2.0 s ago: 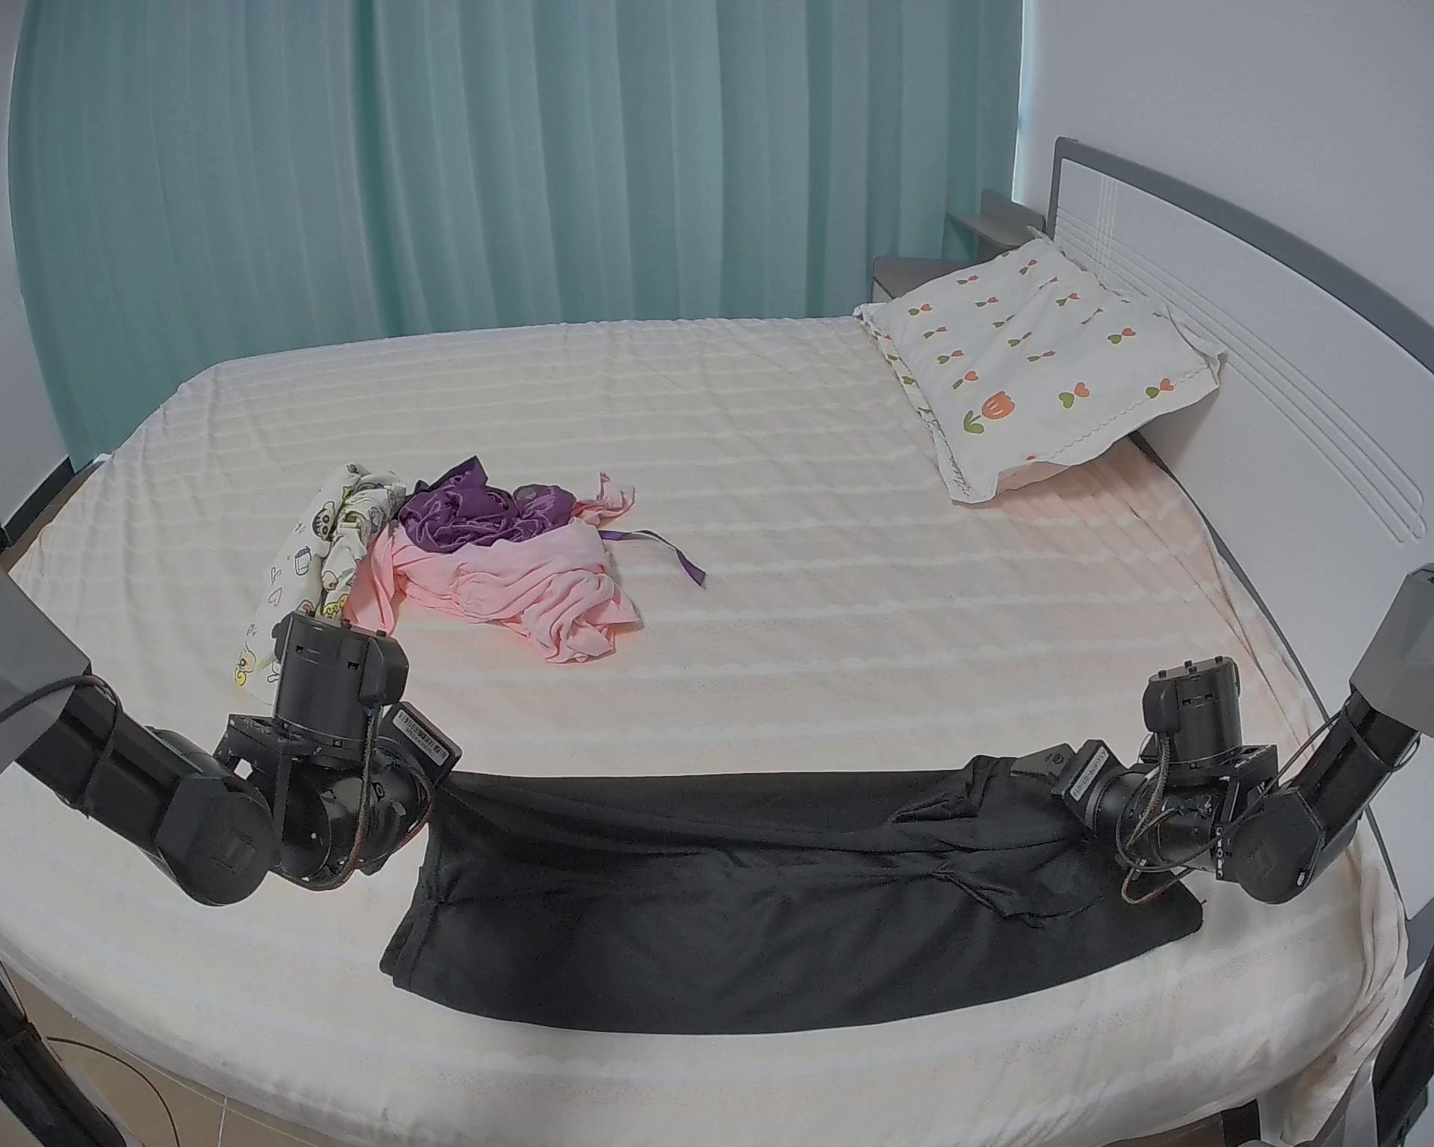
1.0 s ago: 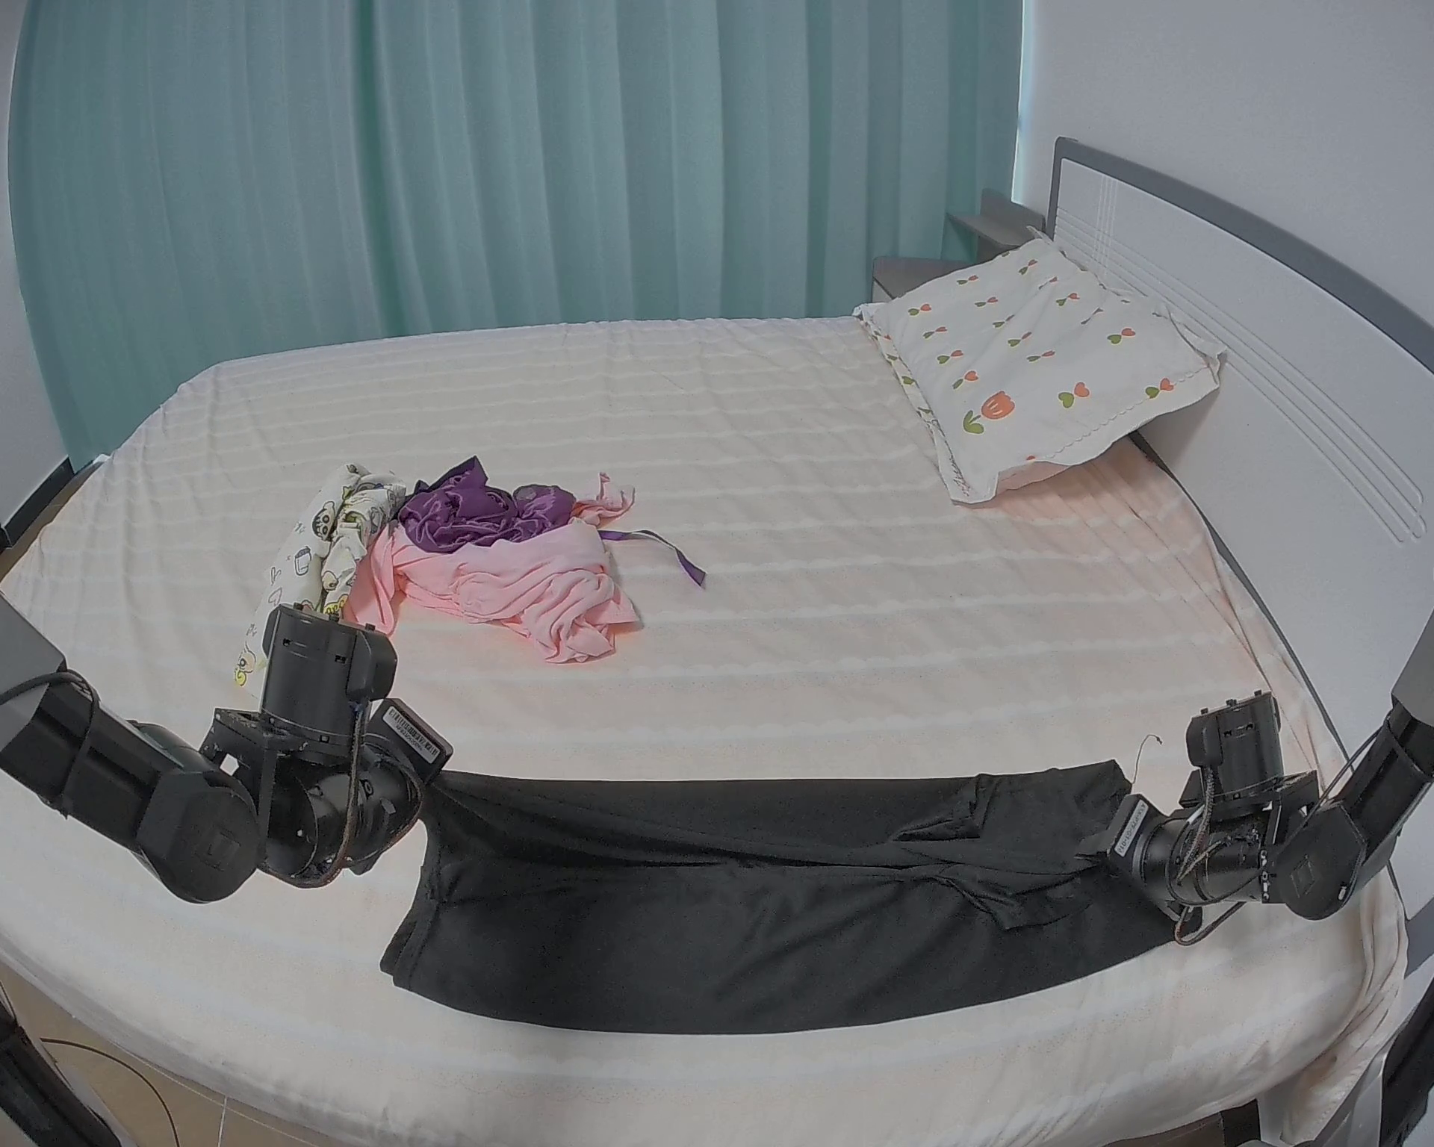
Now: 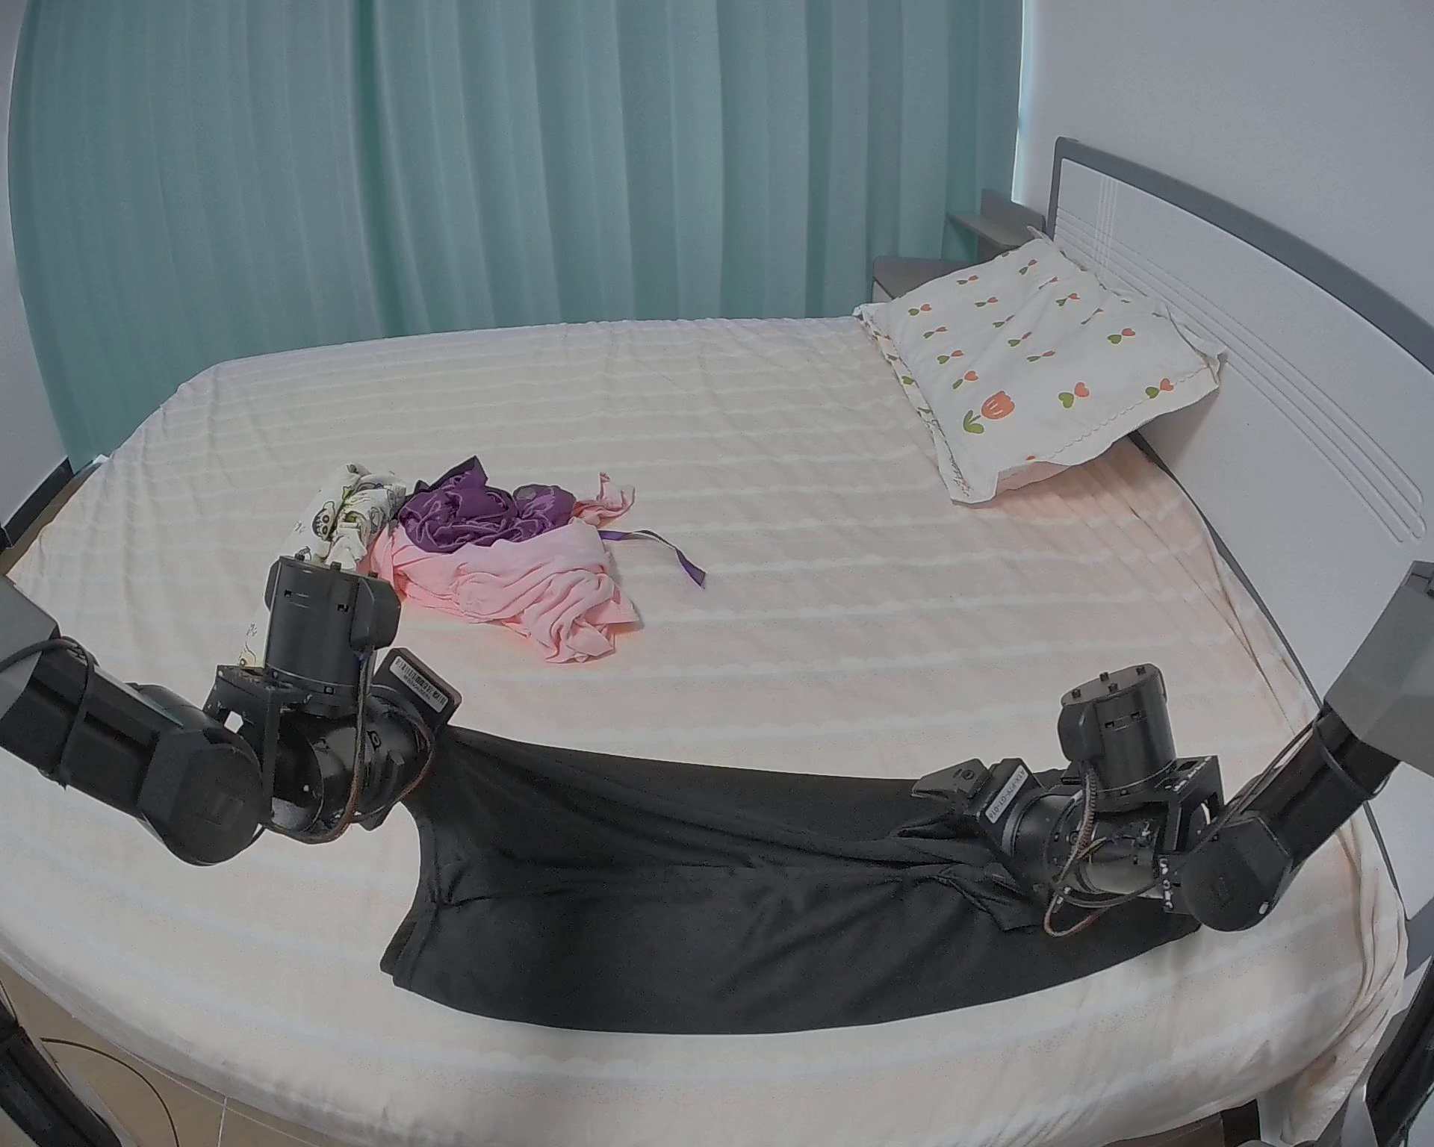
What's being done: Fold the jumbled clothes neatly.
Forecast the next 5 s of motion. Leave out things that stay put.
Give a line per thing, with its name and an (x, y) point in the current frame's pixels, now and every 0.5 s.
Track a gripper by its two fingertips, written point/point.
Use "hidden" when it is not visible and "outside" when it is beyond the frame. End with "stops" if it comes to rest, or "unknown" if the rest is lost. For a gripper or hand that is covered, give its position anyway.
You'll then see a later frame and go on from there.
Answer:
black garment: (780, 883) (778, 880) (778, 880) (778, 880) (778, 874) (780, 842) (787, 861) (794, 880) (798, 892) stops
robot's left gripper: (434, 729)/(438, 723) (435, 719)/(439, 713) (431, 727)/(435, 721) (428, 729)/(432, 723) (422, 726)/(426, 720) (421, 696)/(425, 690) (438, 797)/(441, 793) (447, 829)/(451, 824) (407, 882)/(481, 806) (408, 880)/(483, 808) (424, 863)/(501, 808)
robot's right gripper: (923, 785)/(990, 865) (938, 780)/(1001, 859) (981, 786)/(1020, 840) (1011, 797)/(1014, 802) (1027, 745)/(1030, 749) (1036, 656)/(1038, 661) (1056, 746)/(1059, 750) (1058, 798)/(1061, 801) (1036, 769)/(1089, 829) (1055, 753)/(1106, 818) (1049, 766)/(1101, 830)

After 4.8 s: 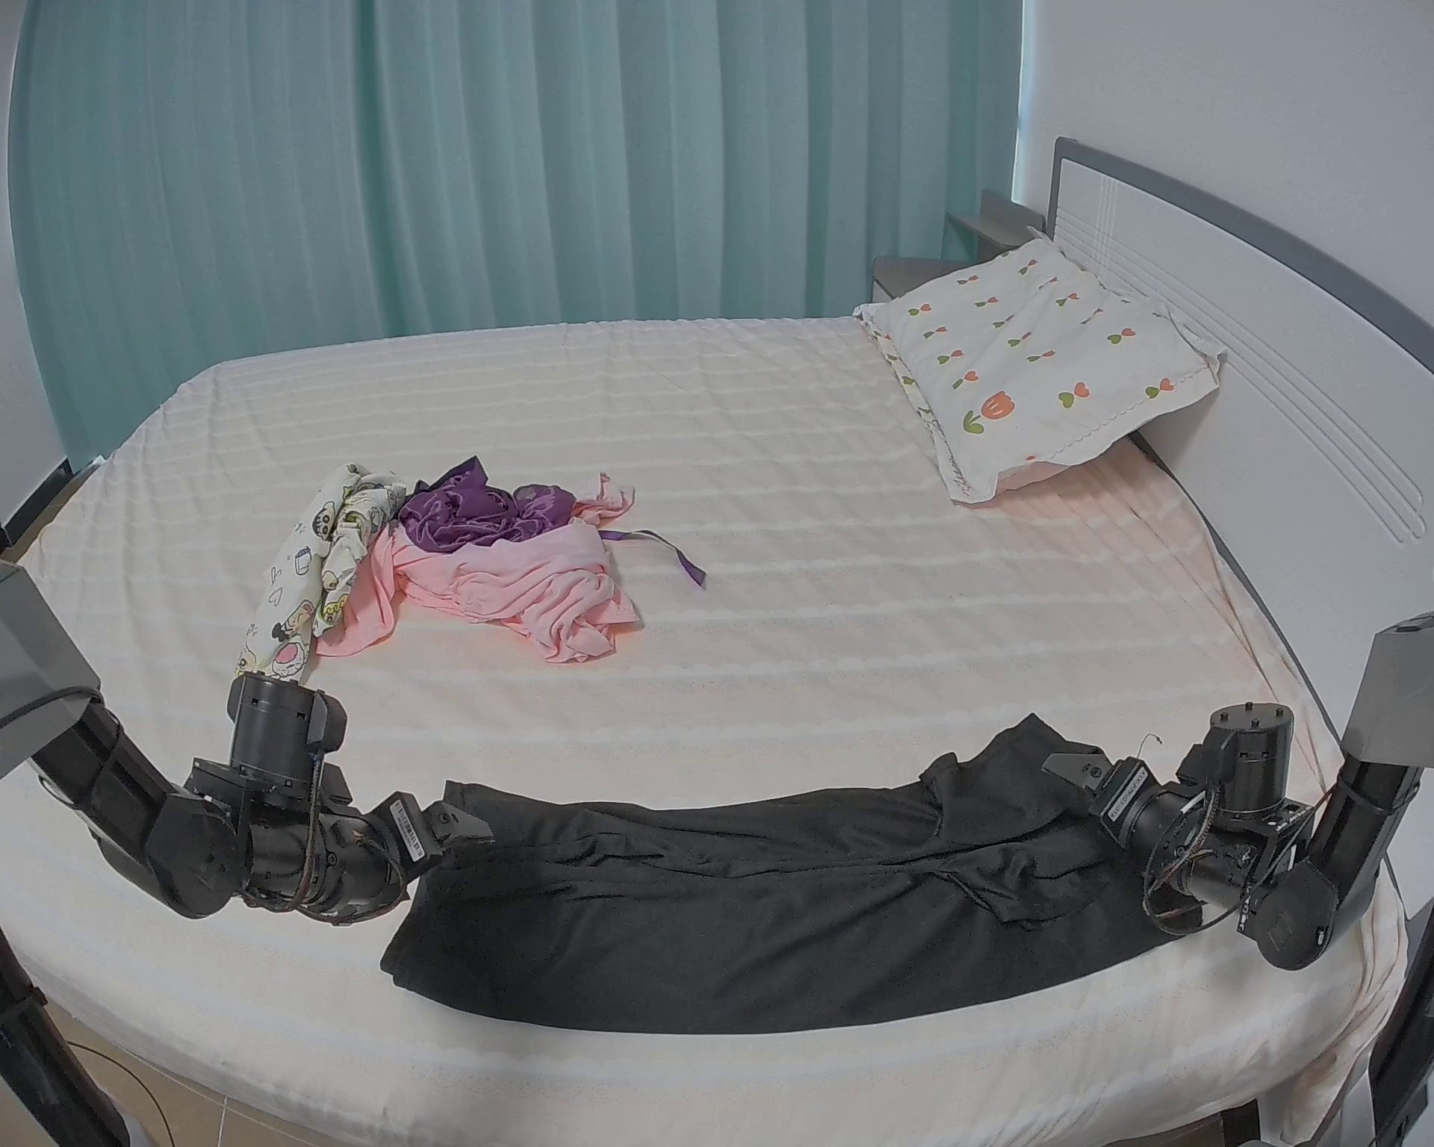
black garment: (798, 892) (798, 892) (798, 892) (798, 892) (797, 892) (796, 892) (795, 892) (795, 892) (795, 870) (795, 834) (795, 820)
robot's left gripper: (409, 893)/(490, 836) (433, 875)/(510, 823) (461, 863)/(473, 855) (436, 860)/(440, 857) (425, 872)/(429, 869) (424, 873)/(428, 871) (424, 871)/(428, 868) (386, 898)/(464, 845) (364, 916)/(440, 860) (371, 931)/(444, 870) (412, 909)/(476, 835)
robot's right gripper: (1051, 761)/(1103, 826) (1046, 767)/(1098, 830) (1040, 771)/(1093, 834) (1045, 775)/(1099, 837) (1067, 770)/(1119, 833) (1069, 750)/(1124, 806) (1080, 741)/(1136, 794) (1081, 749)/(1138, 802) (1090, 774)/(1144, 835) (1091, 802)/(1141, 866) (1088, 801)/(1137, 866)

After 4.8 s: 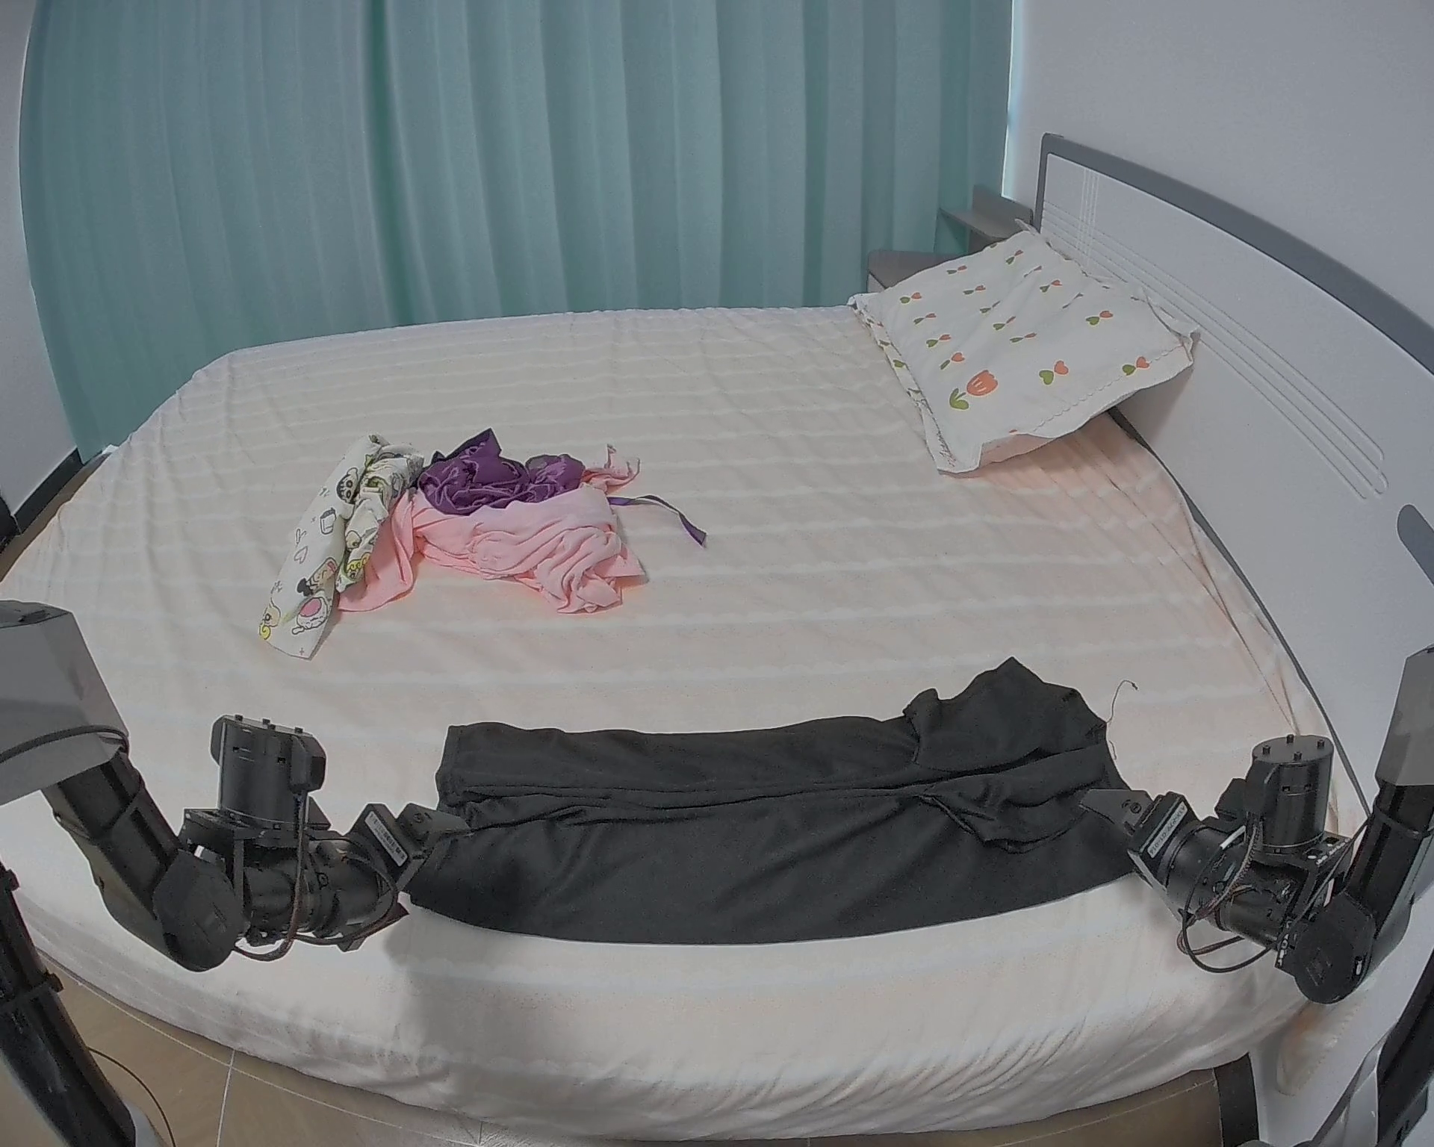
robot's left gripper: (404, 908)/(465, 830) (419, 902)/(476, 837) (439, 880)/(442, 875) (435, 885)/(439, 881) (418, 894)/(422, 890) (408, 936)/(413, 933) (379, 962)/(447, 917) (371, 934)/(434, 863) (379, 916)/(432, 835) stops
robot's right gripper: (1089, 797)/(1138, 862) (1088, 813)/(1138, 877) (1080, 812)/(1128, 877) (1110, 840)/(1119, 852) (1128, 875)/(1131, 879) (1133, 897)/(1136, 899) (1111, 875)/(1162, 916) (1116, 815)/(1172, 869) (1113, 785)/(1168, 844) (1040, 815)/(1088, 886) (1026, 827)/(1075, 897)

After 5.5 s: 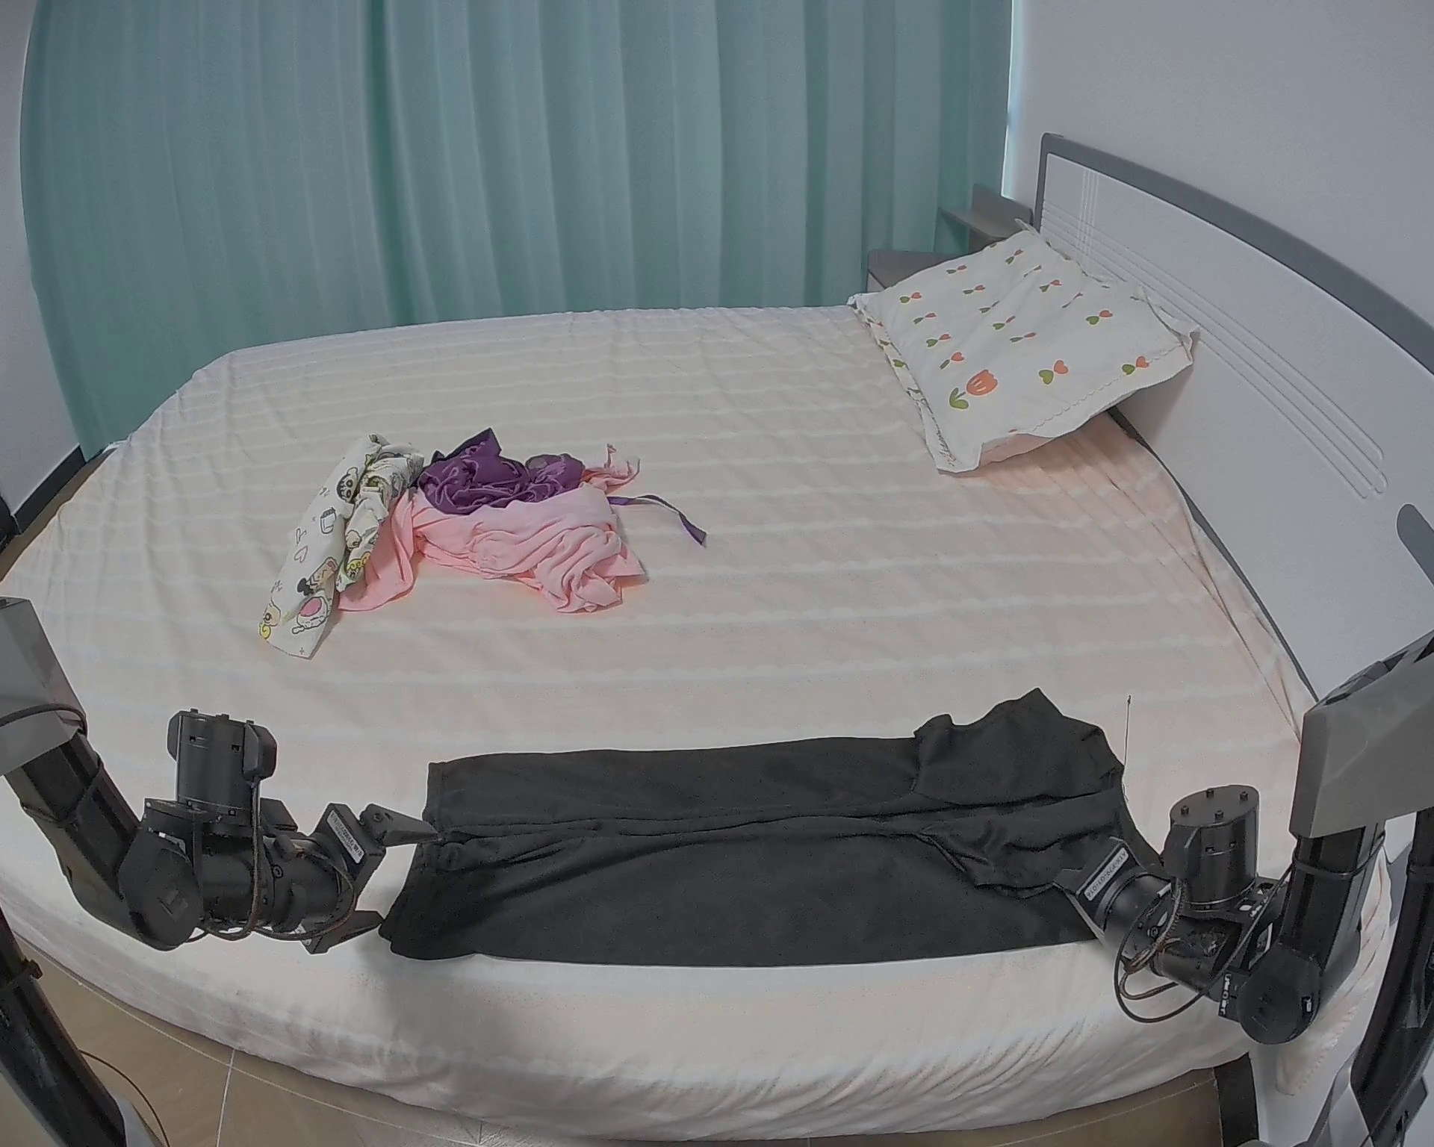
robot's right gripper: (1062, 875)/(1064, 879) (1068, 873)/(1071, 877) (1022, 831)/(1071, 897) (1020, 843)/(1049, 882) (1045, 875)/(1048, 879) (1058, 868)/(1060, 872) (1056, 901)/(1065, 909) (1058, 853)/(1114, 914) (1058, 856)/(1105, 925) (1050, 867)/(1092, 942) (1063, 843)/(1099, 923)

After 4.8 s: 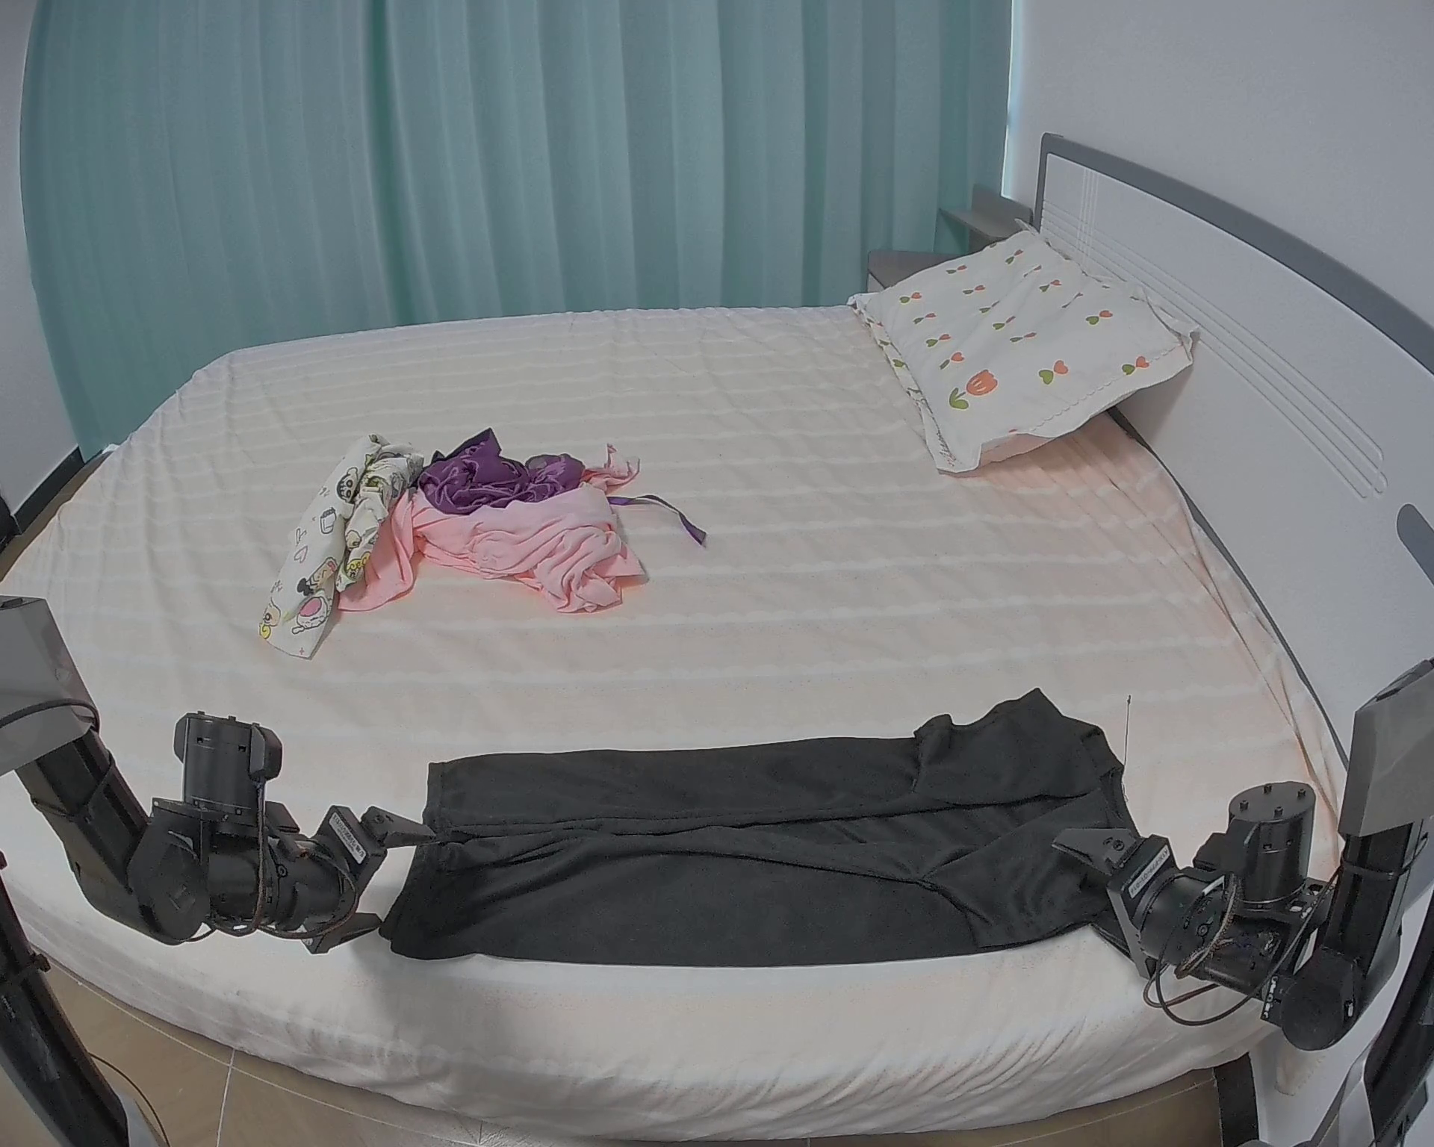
robot's left gripper: (380, 918)/(432, 838) (380, 917)/(432, 837) (375, 912)/(426, 831) (374, 911)/(425, 830) (375, 912)/(425, 830) (373, 904)/(423, 821) (398, 822)/(448, 736) (422, 823)/(484, 751) (443, 818)/(474, 785) (441, 778)/(445, 773) (427, 738)/(431, 734)
robot's right gripper: (1063, 838)/(1097, 918) (1071, 853)/(1106, 925) (1089, 895)/(1091, 899) (1120, 876)/(1123, 880) (1132, 888)/(1140, 895) (1114, 836)/(1171, 893) (1082, 776)/(1135, 837) (1077, 789)/(1130, 849) (1077, 773)/(1128, 837) (1041, 729)/(1093, 798) (1008, 731)/(1064, 797)

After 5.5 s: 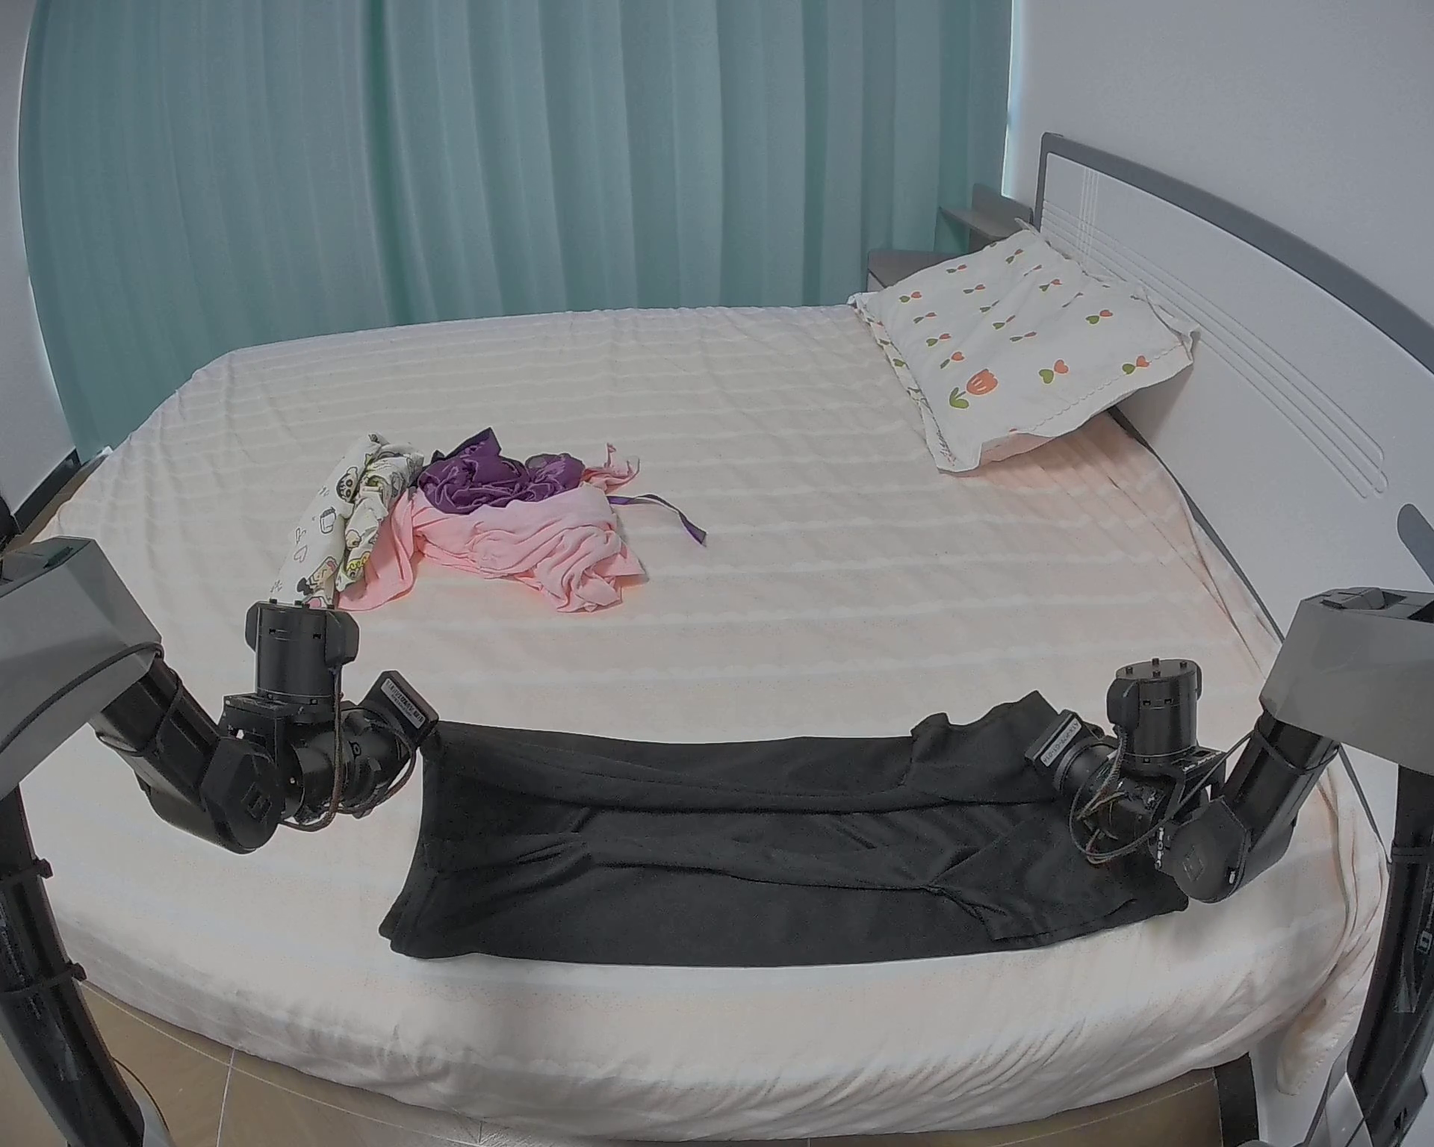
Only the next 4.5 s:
robot's left gripper: (427, 734)/(431, 730) (416, 687)/(419, 683) (424, 710)/(427, 705) (429, 782)/(432, 778) (418, 821)/(453, 780) (386, 821)/(447, 745) (385, 803)/(452, 730) (385, 814)/(454, 741) stops
robot's right gripper: (1033, 749)/(1037, 754) (1055, 682)/(1057, 686) (1062, 711)/(1064, 715) (1060, 769)/(1063, 773) (1049, 773)/(1069, 794) (1067, 717)/(1120, 783) (1082, 694)/(1127, 764) (1030, 694)/(1082, 739) (1051, 712)/(1085, 743) (1079, 745)/(1081, 748)

